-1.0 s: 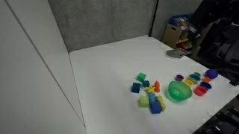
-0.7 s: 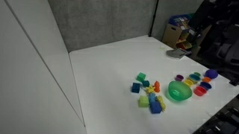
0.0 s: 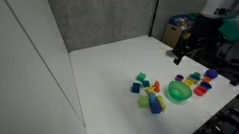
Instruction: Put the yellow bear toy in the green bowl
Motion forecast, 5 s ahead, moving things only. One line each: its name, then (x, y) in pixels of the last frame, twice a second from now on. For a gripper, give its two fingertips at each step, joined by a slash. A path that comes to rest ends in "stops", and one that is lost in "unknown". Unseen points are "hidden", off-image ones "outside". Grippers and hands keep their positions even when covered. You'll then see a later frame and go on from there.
yellow bear toy: (161, 103) (161, 103) (161, 103) (161, 103) (161, 103) (161, 103) (161, 103) (161, 103) (161, 103) (161, 103) (164, 96)
gripper: (196, 60)/(177, 63) (181, 72)/(165, 74) (173, 83)/(158, 85) (174, 92)/(160, 94) (175, 99)/(162, 101) (173, 96)/(160, 98) (169, 96)/(157, 97) (167, 96)/(154, 97) (165, 98)/(155, 99) (161, 98)/(157, 98) (165, 91)/(160, 91)

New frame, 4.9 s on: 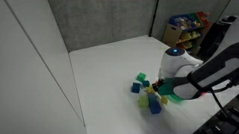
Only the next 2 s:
yellow bear toy: (163, 97) (171, 91) (186, 88) (179, 91) (177, 93)
gripper: (164, 92)/(159, 93) (172, 85)/(167, 85) (188, 83)/(182, 83) (197, 82)/(182, 82) (198, 75)/(181, 76)

